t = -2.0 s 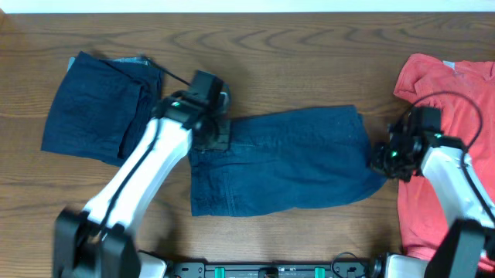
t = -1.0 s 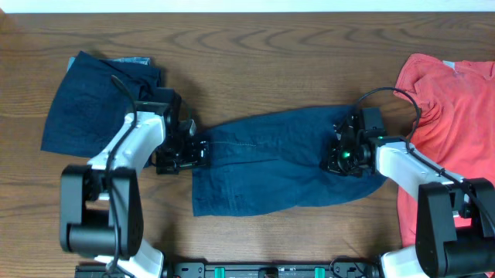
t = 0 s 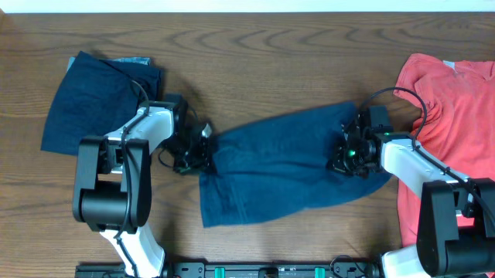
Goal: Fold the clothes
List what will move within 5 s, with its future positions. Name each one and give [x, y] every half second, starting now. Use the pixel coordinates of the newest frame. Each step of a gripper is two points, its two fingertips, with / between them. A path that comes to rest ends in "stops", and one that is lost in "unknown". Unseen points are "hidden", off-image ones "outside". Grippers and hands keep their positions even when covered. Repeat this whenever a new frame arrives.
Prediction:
navy blue shorts: [289, 164] [270, 168] [255, 156] [247, 142] [282, 135] [292, 141] [293, 142] [290, 145] [288, 147] [288, 147] [296, 145]
robot's left gripper: [214, 172]/[215, 172] [174, 145]/[175, 145] [194, 140]/[195, 140] [203, 125]/[203, 125] [270, 113]/[271, 113] [310, 133]/[318, 134] [306, 146]/[321, 150] [286, 142]/[304, 148] [278, 136]/[296, 141] [277, 136]/[295, 142] [274, 139]/[291, 144]
robot's right gripper: [329, 167]/[329, 167] [346, 165]/[346, 165] [321, 159]/[321, 159] [310, 177]/[310, 177] [308, 177]/[308, 177] [308, 178]/[308, 178] [303, 177]/[309, 179] [307, 180]/[316, 181] [307, 164]/[327, 162] [306, 160]/[326, 163] [312, 139]/[312, 139]

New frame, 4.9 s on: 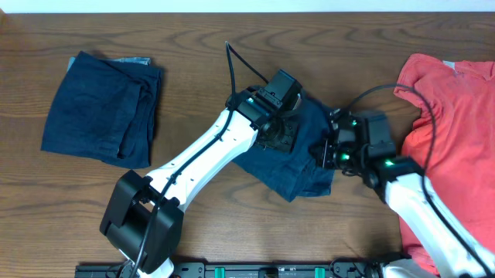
navy blue shorts: [288, 144] [331, 147] [339, 160] [336, 160] [341, 157] [343, 156] [343, 156] [346, 156] [346, 156] [314, 155] [288, 158]
robot's left gripper: [276, 138]/[293, 144] [265, 136]/[283, 141] [265, 136]/[283, 141] [261, 145]/[276, 149] [262, 146]/[275, 151] [258, 149]/[277, 155] [272, 149]/[282, 153] [308, 155]/[314, 159] [302, 169]/[304, 171] [252, 133]/[260, 137] [195, 119]/[221, 126]
robot's right gripper: [310, 149]/[310, 149] [340, 137]/[342, 137] [367, 169]/[384, 176] [360, 150]/[366, 152] [381, 150]/[393, 157] [373, 121]/[389, 126] [370, 157]/[370, 157] [372, 159]/[372, 159] [370, 158]/[372, 159] [349, 151]/[352, 152] [298, 156]/[303, 155]

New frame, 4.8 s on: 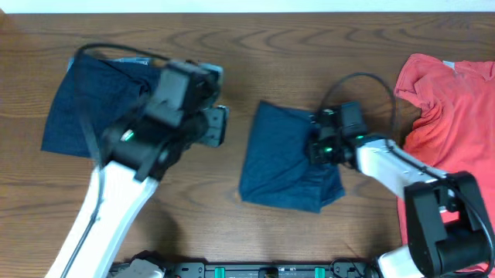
navy blue shorts: [289, 157] [287, 160] [285, 163] [286, 160] [288, 154] [288, 154] [293, 154] [294, 152] [293, 149] [294, 147] [295, 145]
robot's left gripper: [202, 111]/[226, 118] [227, 142]/[235, 144] [261, 185]/[262, 185] [257, 178]/[258, 178] [234, 106]/[236, 106] [246, 151]/[250, 152] [264, 187]/[266, 187] [255, 160]/[257, 160] [248, 142]/[259, 141] [223, 156]/[253, 154] [234, 172]/[263, 167]
robot's right gripper: [304, 151]/[309, 151] [307, 131]/[312, 130] [315, 132]/[319, 131] [320, 156]/[320, 156] [324, 155]/[327, 155] [320, 146]/[320, 146] [322, 164]/[322, 164] [311, 160]/[314, 160] [279, 163]/[282, 162] [287, 187]/[289, 187] [304, 149]/[306, 149]

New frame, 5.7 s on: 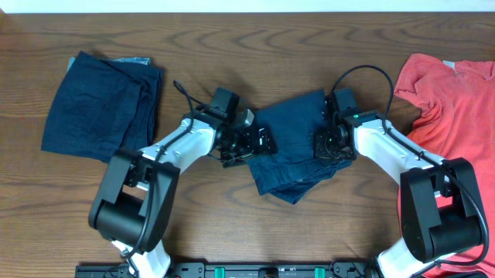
navy blue shorts: [298, 145] [306, 145] [261, 151] [104, 69] [96, 98] [94, 104] [98, 105] [103, 106] [101, 107] stops
robot's left gripper: [248, 161]/[276, 153] [282, 163]/[286, 161] [240, 159]/[242, 158] [112, 90]/[113, 88] [93, 157]/[103, 125] [51, 147]/[63, 125] [76, 110]/[77, 109] [100, 116]/[108, 106] [102, 93]/[127, 88] [78, 155]/[135, 152] [75, 158]/[131, 153]
robot's right gripper: [322, 153]/[322, 153] [320, 153]/[320, 153] [332, 142]/[334, 143] [336, 136]/[339, 136] [336, 138]/[339, 138] [336, 137]/[339, 137] [336, 133]/[339, 133] [336, 132]/[338, 133] [341, 128]/[341, 128] [343, 157]/[387, 142] [342, 170]/[384, 157]

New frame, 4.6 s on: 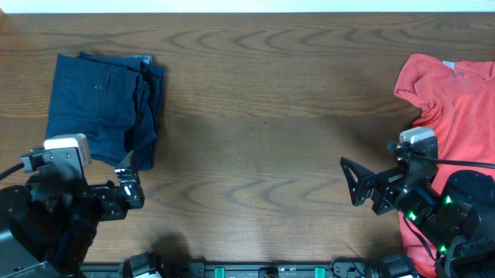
robot's left gripper: [77, 158]/[133, 154] [75, 158]/[131, 153] [75, 158]/[131, 153] [75, 158]/[131, 153] [75, 158]/[131, 153] [75, 158]/[131, 153] [75, 157]/[132, 153] [101, 137]/[157, 146] [137, 145]/[184, 158] [148, 148]/[191, 160] [157, 152]/[197, 164]
robot's right gripper: [343, 159]/[386, 145] [342, 170]/[384, 157] [347, 166]/[392, 152] [358, 173]/[406, 158] [343, 166]/[385, 153] [340, 164]/[381, 151] stops

